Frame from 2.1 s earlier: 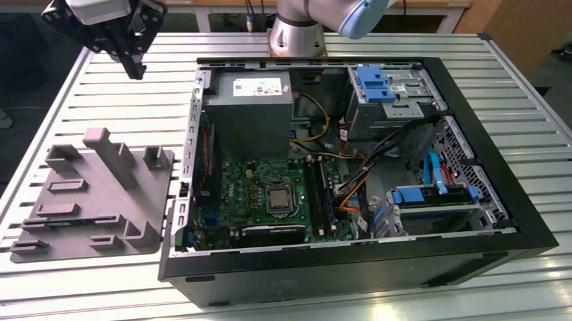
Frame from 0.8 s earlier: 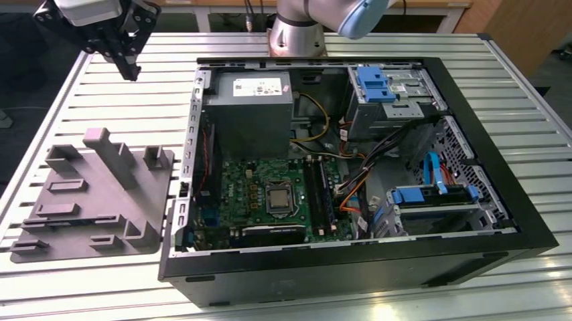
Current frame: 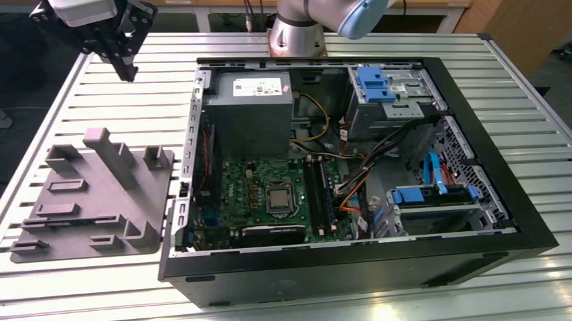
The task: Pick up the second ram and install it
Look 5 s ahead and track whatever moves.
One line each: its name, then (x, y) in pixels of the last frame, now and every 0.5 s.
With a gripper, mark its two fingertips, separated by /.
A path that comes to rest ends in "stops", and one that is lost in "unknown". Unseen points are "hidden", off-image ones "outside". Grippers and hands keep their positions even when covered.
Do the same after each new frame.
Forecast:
gripper: (131, 80)/(130, 80) (129, 81)/(128, 81) (127, 81)/(126, 81) (124, 82)/(124, 82) (122, 82)/(121, 82) (119, 83)/(118, 83) (115, 83)/(115, 83) (112, 84)/(112, 84) (109, 84)/(108, 84) (105, 84)/(105, 84) (102, 85)/(102, 85)

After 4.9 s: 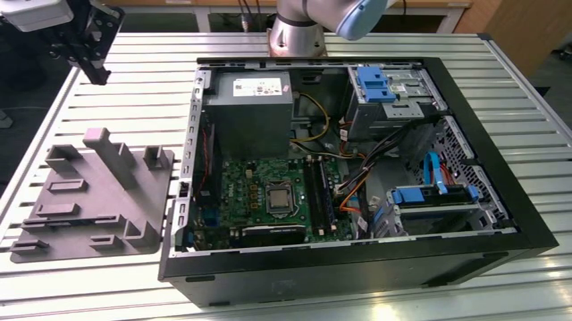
gripper: (103, 85)/(102, 84) (100, 85)/(99, 85) (97, 85)/(96, 85) (95, 87)/(94, 87) (93, 88)/(93, 88) (91, 90)/(91, 90) (90, 92)/(89, 92) (88, 94)/(88, 94) (86, 95)/(86, 95) stops

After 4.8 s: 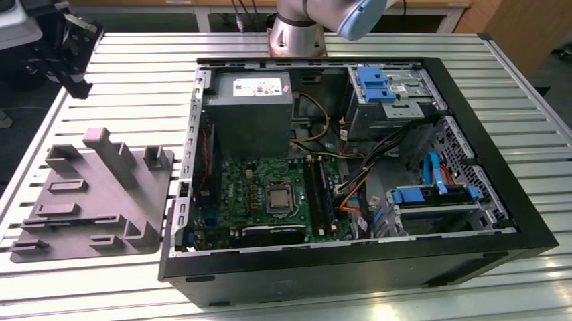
gripper: (84, 98)/(83, 98) (82, 100)/(82, 100) (81, 101)/(80, 101) (79, 103)/(78, 103) (77, 105)/(76, 105) (75, 108)/(74, 108) (73, 110)/(73, 110) (71, 113)/(70, 113) (69, 116)/(68, 116) (67, 118)/(66, 118) (65, 120)/(65, 120)

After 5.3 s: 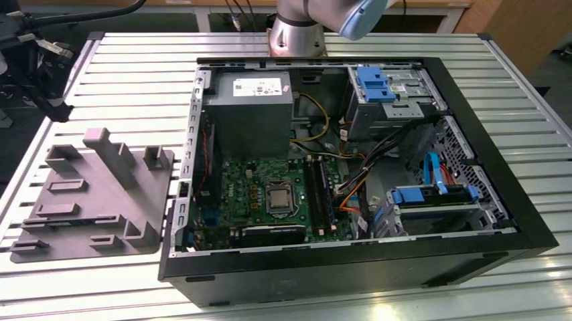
gripper: (64, 122)/(63, 122) (62, 123)/(62, 123) (60, 125)/(60, 125) (59, 127)/(58, 127) (58, 129)/(57, 129) (57, 130)/(56, 130) (56, 133)/(56, 133) (56, 137)/(55, 137) (55, 141)/(54, 141) (54, 145)/(53, 145) (53, 148)/(52, 148)

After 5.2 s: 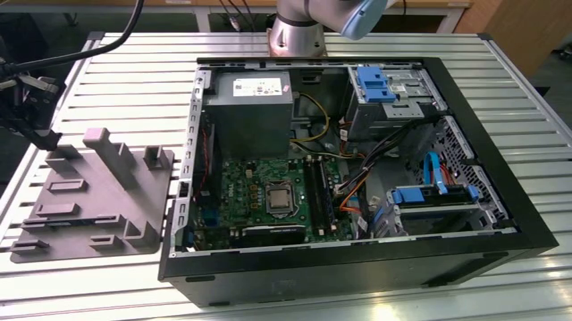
gripper: (53, 150)/(52, 150) (52, 153)/(51, 153) (51, 155)/(50, 155) (50, 158)/(50, 158) (50, 161)/(49, 161) (49, 163)/(49, 163) (49, 165)/(48, 165) stops

